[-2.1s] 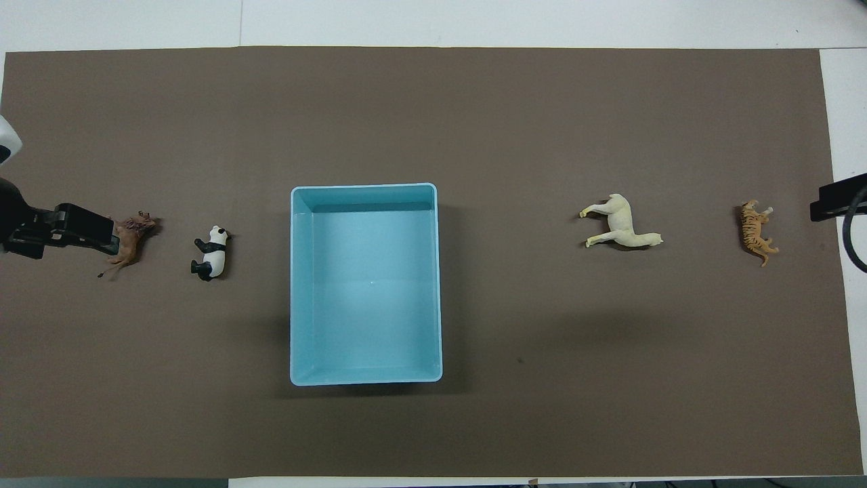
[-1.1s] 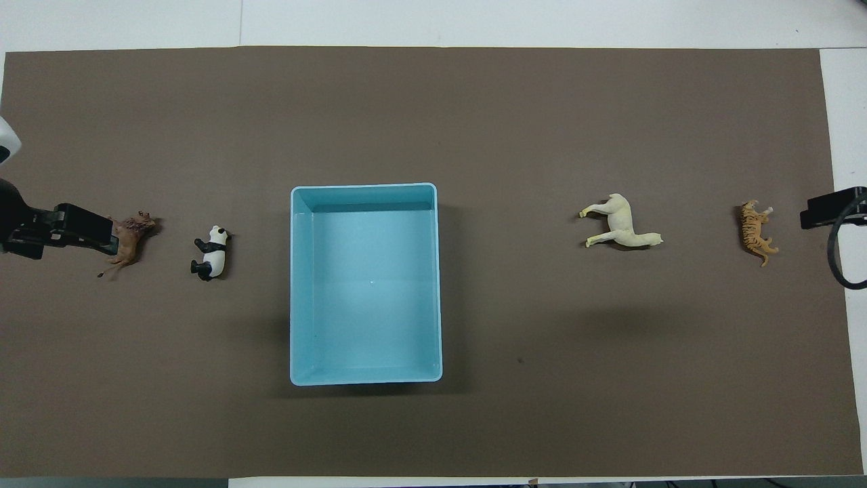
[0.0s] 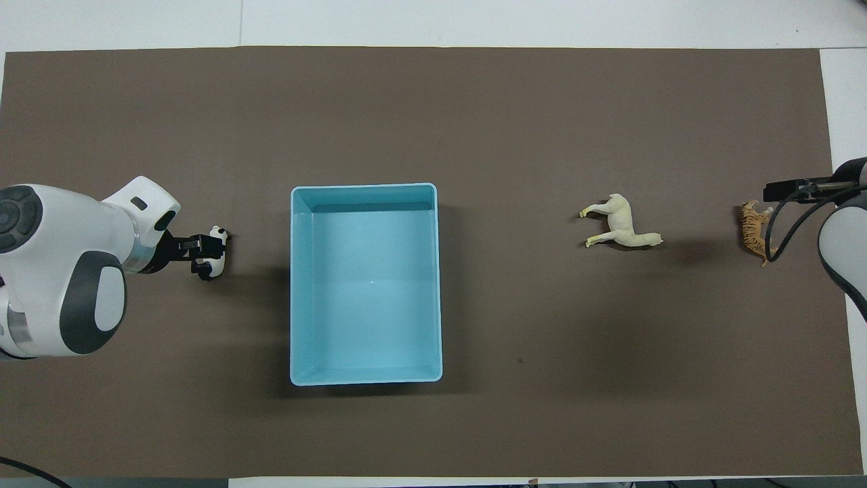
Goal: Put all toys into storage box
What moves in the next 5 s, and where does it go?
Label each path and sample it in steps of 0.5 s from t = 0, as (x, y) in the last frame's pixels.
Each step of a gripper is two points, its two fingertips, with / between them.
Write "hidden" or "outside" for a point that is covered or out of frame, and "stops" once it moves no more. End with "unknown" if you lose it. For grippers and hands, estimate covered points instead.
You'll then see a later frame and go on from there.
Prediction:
toy panda: (211, 253) (211, 253) (211, 253) (224, 238) (236, 222) hidden (382, 274) (382, 274) hidden hidden (382, 274)
orange toy tiger: (756, 230) (756, 230) (756, 230) (755, 229) (755, 228) (751, 216) (752, 182) (683, 165) hidden hidden (410, 233)
robot's left gripper: (214, 251)/(164, 258) (232, 269)/(185, 275) (234, 265)/(189, 270) (231, 263)/(204, 265) (249, 237)/(219, 244) (360, 254)/(329, 268) (323, 251)/(268, 272) (151, 238)/(94, 243) (118, 241)/(66, 241) (135, 241)/(85, 244) (145, 252)/(100, 254)
robot's right gripper: (828, 192)/(770, 194) (792, 201)/(739, 203) (784, 218)/(733, 220) (782, 229)/(733, 228) (772, 226)/(730, 226) (751, 219)/(734, 219) (754, 179)/(734, 180) (537, 201)/(514, 201) (402, 249)/(383, 249) (419, 252)/(370, 250) (546, 179)/(488, 183)

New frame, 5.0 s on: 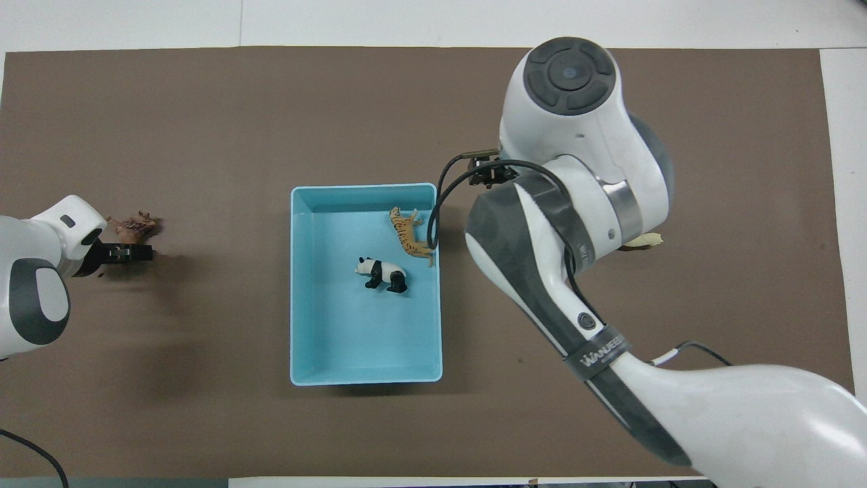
brown toy lion: (130, 240) (119, 233) (130, 201) (184, 214) (258, 260) (333, 306) stops
cream toy horse: (619, 224) (619, 224) (619, 224) (622, 222) (581, 218) (540, 213) hidden hidden hidden (363, 282) (363, 282)
robot's left gripper: (145, 252)/(101, 254) (132, 245)/(117, 247) (149, 218)/(143, 219) (279, 247)/(271, 251) (349, 275)/(322, 289) (316, 243)/(264, 275) (137, 229)/(68, 254) (133, 239)/(63, 256) (134, 239)/(63, 252) (135, 241)/(65, 251) (121, 237)/(47, 247)
robot's right gripper: (552, 177)/(494, 181) (642, 178)/(590, 183) (648, 213)/(601, 222) (636, 215)/(613, 220) (633, 207)/(611, 213) (573, 203)/(545, 204) (407, 270)/(382, 270) (398, 264)/(355, 262) (520, 163)/(458, 156) (694, 121)/(627, 117) (832, 166)/(756, 167)

